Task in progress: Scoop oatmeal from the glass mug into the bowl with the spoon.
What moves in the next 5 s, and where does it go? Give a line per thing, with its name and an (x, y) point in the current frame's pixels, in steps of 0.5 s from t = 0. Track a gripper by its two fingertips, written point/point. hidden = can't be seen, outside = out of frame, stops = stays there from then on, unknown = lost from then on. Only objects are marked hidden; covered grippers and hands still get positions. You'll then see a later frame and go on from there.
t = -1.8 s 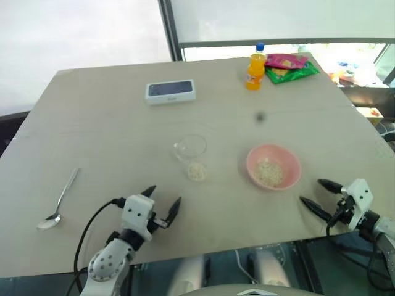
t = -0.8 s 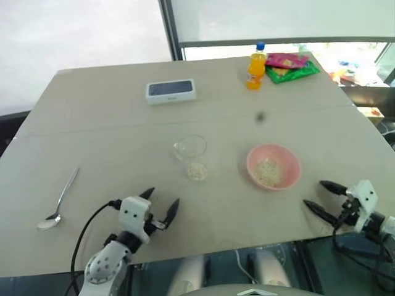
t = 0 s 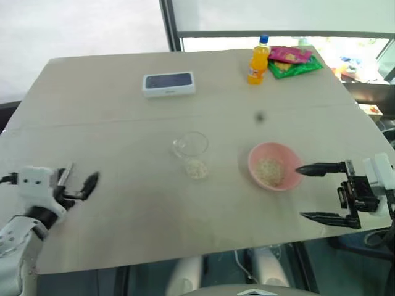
metal spoon: (53, 197) (56, 195) (60, 195) (65, 186) (93, 129) (153, 65) (178, 70) (204, 75) (206, 68) (273, 61) (280, 76)
clear glass mug: (193, 154) (194, 154) (194, 154) (194, 154) (192, 154) (185, 155) (182, 155) stops
left gripper: (65, 168)/(99, 171) (25, 213)/(60, 212) (50, 200)/(67, 201) (65, 186)/(71, 187) (91, 131)/(96, 133) (151, 66)/(156, 70) (176, 71)/(181, 75) (201, 76)/(206, 81) (189, 64)/(201, 76) (118, 110)/(131, 117) (158, 141)/(167, 150)
right gripper: (295, 170)/(300, 213) (293, 168)/(299, 211) (290, 169)/(295, 211) (290, 163)/(291, 204) (296, 112)/(285, 137) (277, 42)/(256, 42) (245, 37)/(230, 38) (213, 31)/(204, 34) (217, 27)/(212, 29) (300, 25)/(296, 27) (305, 45)/(301, 47)

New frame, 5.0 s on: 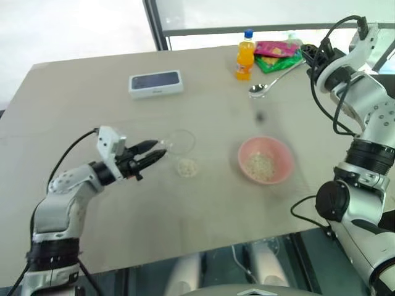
metal spoon: (280, 76) (278, 75) (275, 73) (248, 71) (235, 97) (226, 114) (238, 120) (261, 108) (274, 101) (277, 100) (286, 103)
clear glass mug: (181, 153) (186, 150) (191, 147) (209, 125) (215, 123) (219, 123) (225, 125) (230, 126) (234, 127) (234, 128) (228, 127)
left gripper: (158, 141)/(167, 150) (168, 134)/(174, 141) (178, 128)/(182, 131) (200, 105)/(203, 109) (208, 102)/(211, 105) (213, 103)/(215, 106) (217, 102)/(220, 105) (222, 103)/(225, 106) (225, 105)/(228, 107) (224, 106)/(227, 109) (218, 106)/(221, 109)
right gripper: (305, 45)/(301, 47) (304, 41)/(299, 43) (302, 37)/(297, 39) (261, 29)/(256, 31) (229, 71)/(224, 74) (223, 92)/(219, 95) (254, 92)/(249, 94) (279, 83)/(274, 86) (294, 78)/(290, 80) (299, 74)/(294, 77) (308, 76)/(303, 79)

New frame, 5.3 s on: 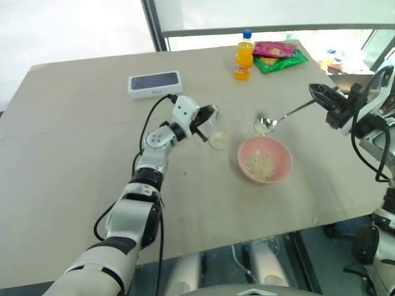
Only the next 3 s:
metal spoon: (292, 112) (286, 133) (284, 123) (267, 82) (244, 104) (229, 126) (229, 126)
left gripper: (212, 106)/(215, 109) (213, 107)/(215, 110) (212, 109)/(215, 112) (212, 110)/(215, 113) (212, 110)/(215, 114) (208, 109)/(217, 118) (185, 133)/(194, 142)
right gripper: (313, 84)/(309, 86) (294, 103)/(289, 105) (286, 91)/(282, 94) (282, 43)/(278, 44) (251, 67)/(246, 68) (251, 63)/(243, 65) (320, 106)/(304, 108)

